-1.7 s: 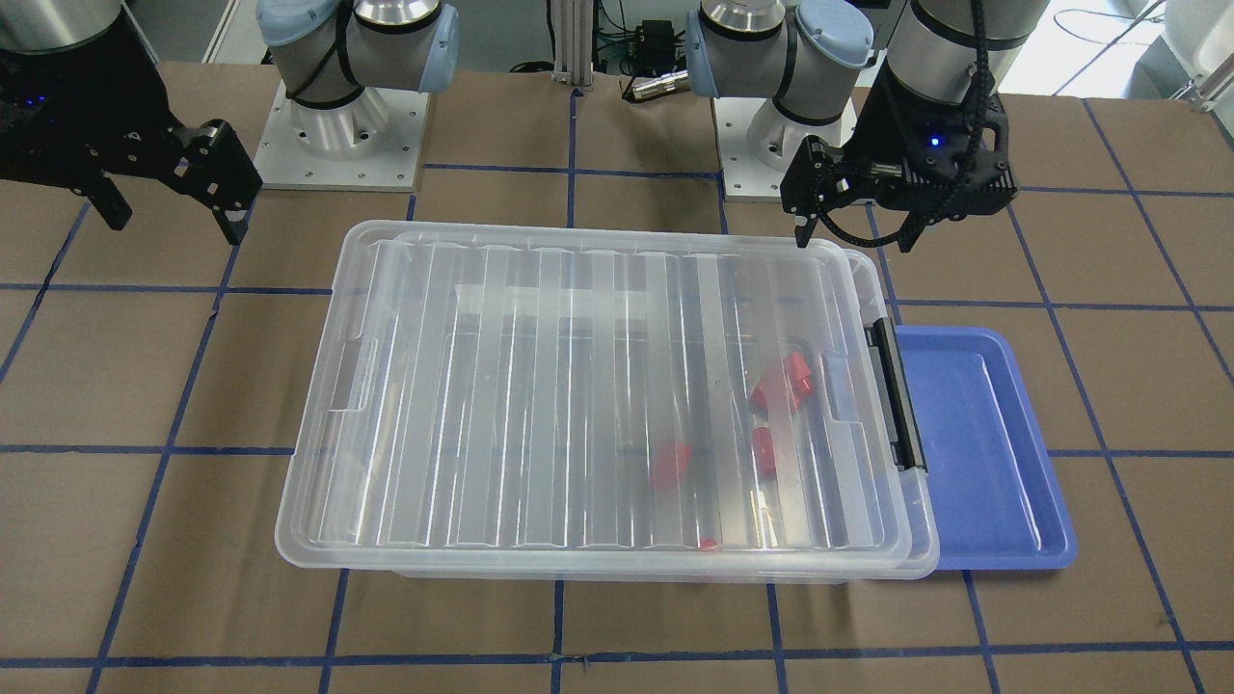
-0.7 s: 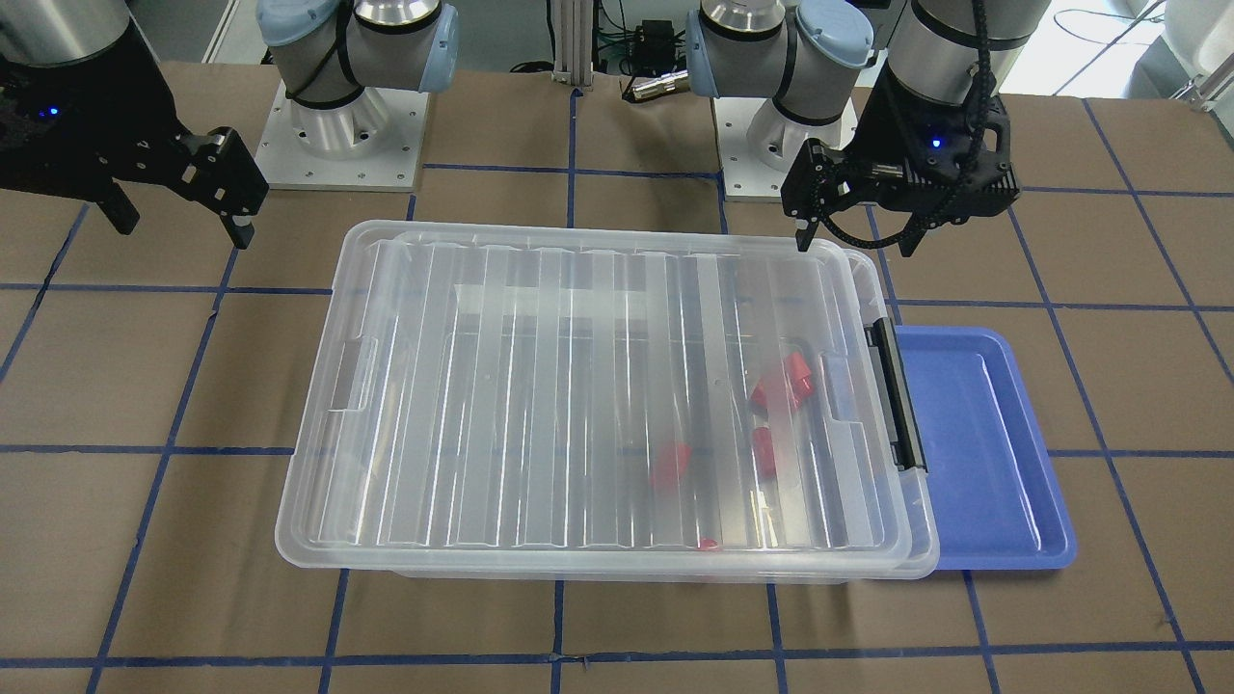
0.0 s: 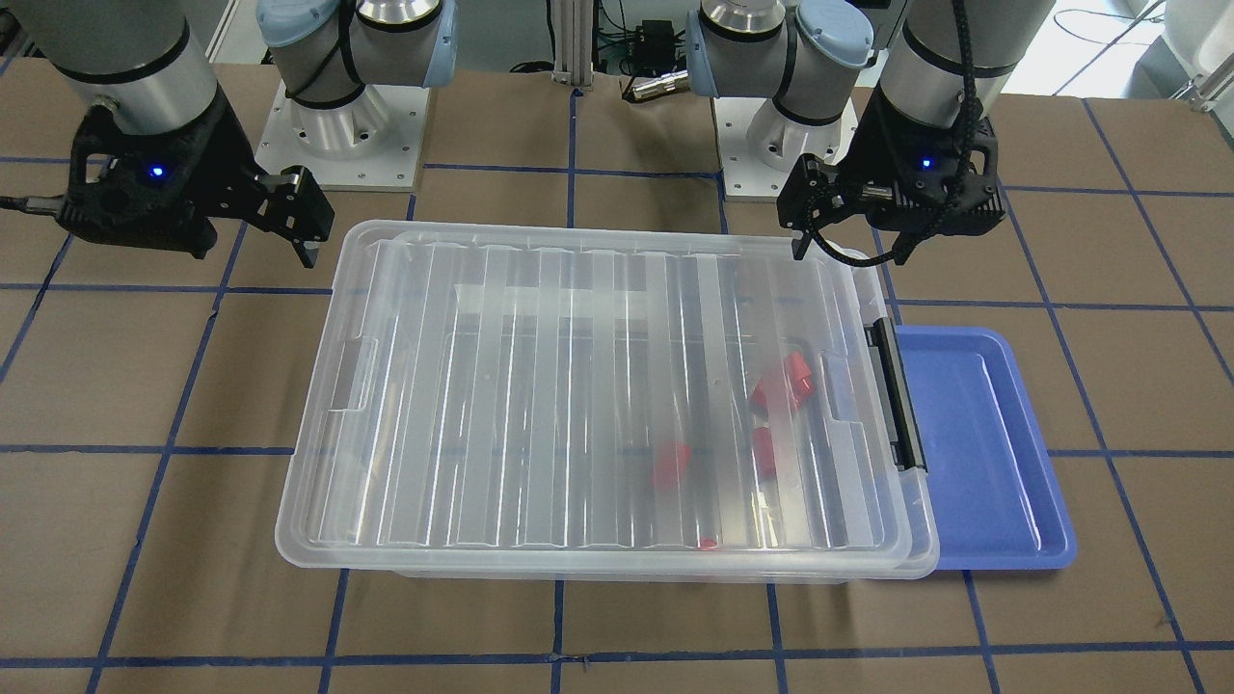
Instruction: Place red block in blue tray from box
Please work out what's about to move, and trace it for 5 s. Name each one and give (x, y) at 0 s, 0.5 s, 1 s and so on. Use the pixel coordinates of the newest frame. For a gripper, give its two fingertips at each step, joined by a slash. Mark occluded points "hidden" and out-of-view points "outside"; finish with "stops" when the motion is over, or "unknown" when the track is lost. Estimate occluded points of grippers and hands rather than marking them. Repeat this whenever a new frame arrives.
clear plastic lid: (594, 393) (594, 393) (594, 393) (594, 393) (593, 393) (586, 393) (572, 393) (533, 391) (494, 389) (457, 387) (433, 386)
robot's left gripper: (891, 259)/(800, 254) (892, 259)/(801, 255) (891, 258)/(800, 253) (894, 257)/(801, 253) (898, 256)/(805, 251) (906, 248)/(811, 236) (919, 247)/(823, 237) (938, 248)/(842, 240) (936, 255)/(842, 252) (925, 261)/(832, 259) (915, 270)/(825, 270)
robot's right gripper: (307, 258)/(208, 249) (345, 294)/(259, 288) (353, 327)/(270, 321) (351, 348)/(268, 342) (343, 353)/(260, 347) (336, 353)/(251, 350) (319, 352)/(231, 349) (274, 351)/(183, 348) (241, 349)/(148, 345) (201, 347)/(107, 343) (170, 344)/(74, 341)

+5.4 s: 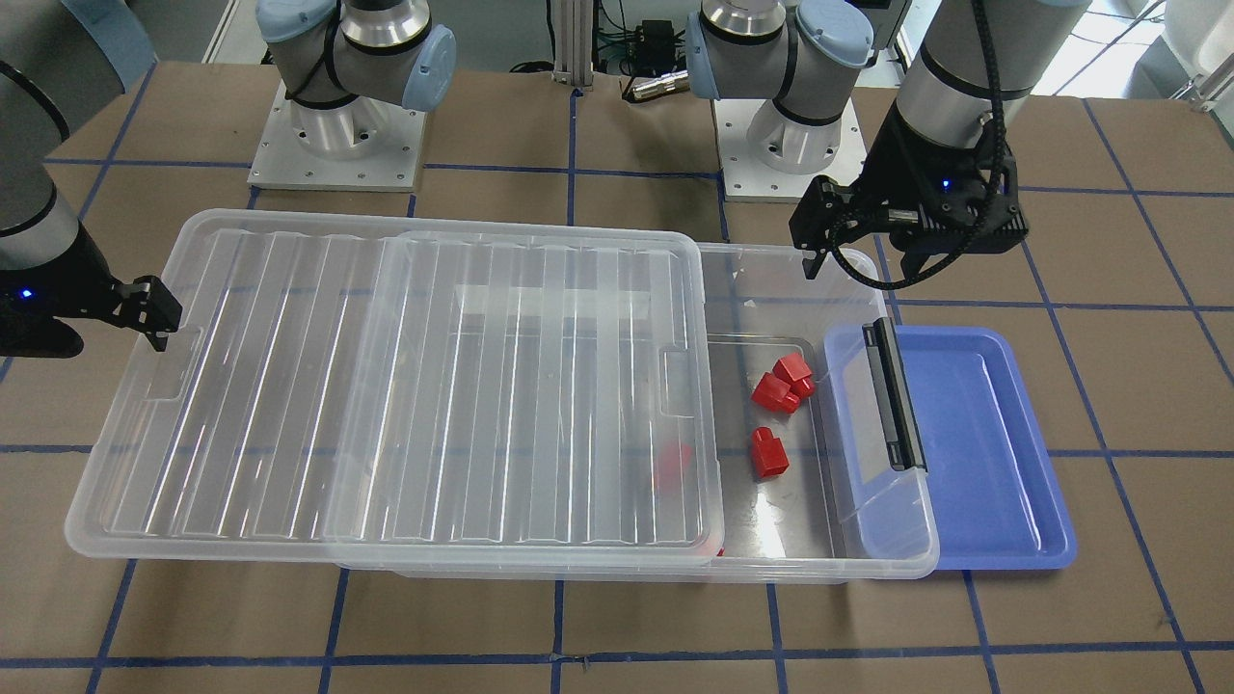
robot's left gripper: (901, 274)/(811, 274) (892, 284)/(804, 283) (875, 307)/(791, 304) (846, 349)/(767, 346) (829, 375)/(757, 383) (813, 401)/(743, 408) (806, 422)/(738, 430) (798, 436)/(733, 444) (797, 451)/(735, 458) (781, 459)/(749, 461) (797, 451)/(772, 452)
robot's right gripper: (159, 343)/(63, 340) (157, 343)/(60, 340) (173, 343)/(76, 343) (249, 290)/(151, 284) (340, 221)/(240, 216) (349, 195)/(247, 191) stops

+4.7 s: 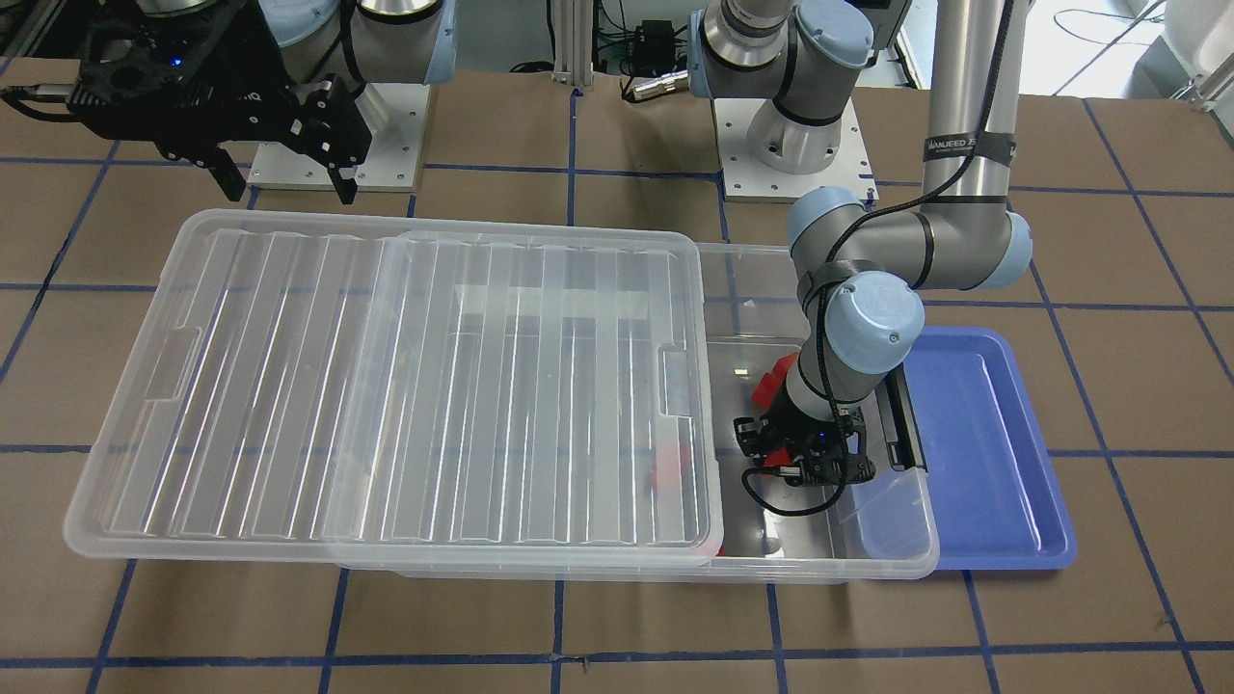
clear plastic lid: (415, 386) (415, 386) (415, 386) (415, 386) (415, 386) (415, 386) (416, 386) (418, 386) (431, 386) (475, 389) (519, 391)
red block: (773, 451) (798, 434) (852, 413) (939, 399) (952, 422) (961, 439) (957, 442) stops
robot's left gripper: (782, 458)/(758, 459) (807, 442)/(781, 443) (841, 412)/(811, 413) (983, 393)/(952, 393) (1009, 436)/(983, 433) (969, 441)/(943, 438) (1016, 421)/(946, 416) (1048, 389)/(965, 381) (993, 357)/(900, 353) (922, 321)/(831, 324) (925, 283)/(829, 286)
robot's right gripper: (346, 197)/(244, 194) (346, 196)/(244, 193) (335, 200)/(232, 196) (181, 212)/(75, 203) (29, 213)/outside (76, 280)/outside (120, 314)/(41, 310) (132, 324)/(53, 318) (156, 333)/(76, 327) (187, 341)/(105, 333) (242, 348)/(161, 337)

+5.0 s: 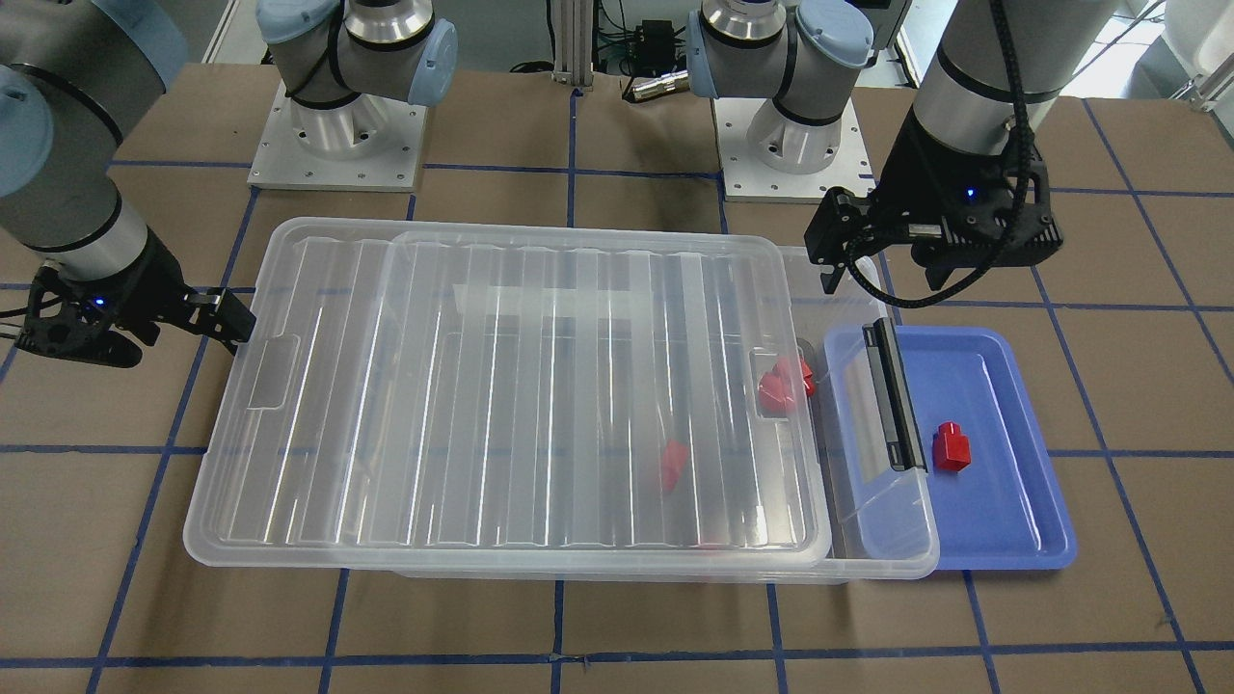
clear plastic lid: (517, 391) (546, 392) (576, 393) (590, 393) stops
robot's left gripper: (925, 285)/(829, 288) (922, 275)/(827, 277) (924, 273)/(829, 276) (925, 265)/(829, 267) (923, 256)/(828, 260) (924, 253)/(828, 256) (925, 254)/(829, 257) (924, 253)/(829, 257) (923, 258)/(827, 260) (915, 265)/(816, 265) (895, 262)/(797, 258)
robot's right gripper: (238, 348)/(157, 337) (288, 349)/(209, 335) (311, 349)/(233, 334) (287, 348)/(205, 334) (274, 262)/(175, 246) (351, 225)/(249, 210) (361, 237)/(257, 228) stops

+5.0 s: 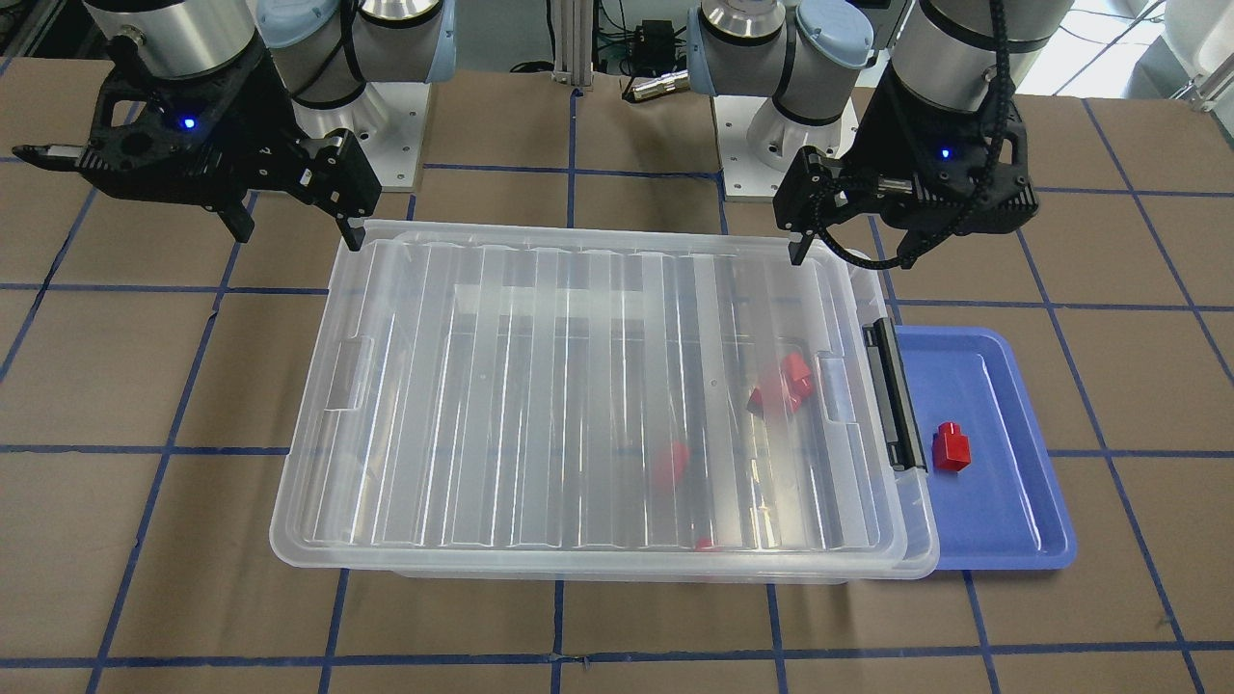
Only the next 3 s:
robot's left gripper: (897, 262)/(798, 258) (894, 264)/(795, 259) (890, 262)/(792, 257) (890, 268)/(792, 264) (892, 249)/(795, 246) (891, 234)/(795, 230) (895, 236)/(799, 233)

